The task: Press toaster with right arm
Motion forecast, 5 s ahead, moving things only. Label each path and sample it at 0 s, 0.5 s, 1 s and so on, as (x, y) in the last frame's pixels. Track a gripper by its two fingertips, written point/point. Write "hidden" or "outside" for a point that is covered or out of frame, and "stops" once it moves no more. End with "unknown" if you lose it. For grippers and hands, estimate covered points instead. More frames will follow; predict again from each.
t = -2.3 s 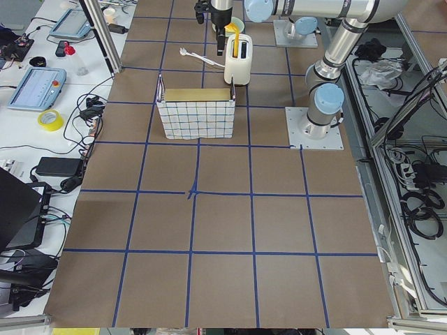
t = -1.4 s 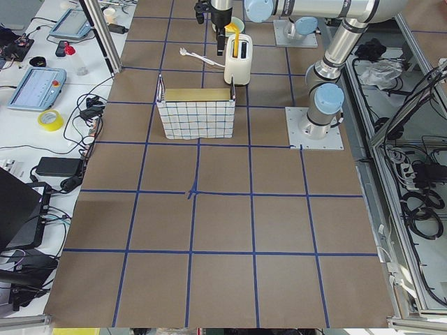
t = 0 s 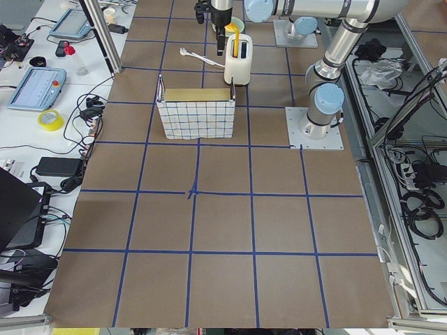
right gripper: outside outside (238, 18)/(238, 17) (238, 26)/(238, 24) (239, 30)/(239, 29) (240, 31)/(240, 30) (240, 33)/(240, 31) (239, 36)/(239, 35) (238, 39)/(238, 37) (235, 33)/(235, 32) (233, 29)/(233, 27)

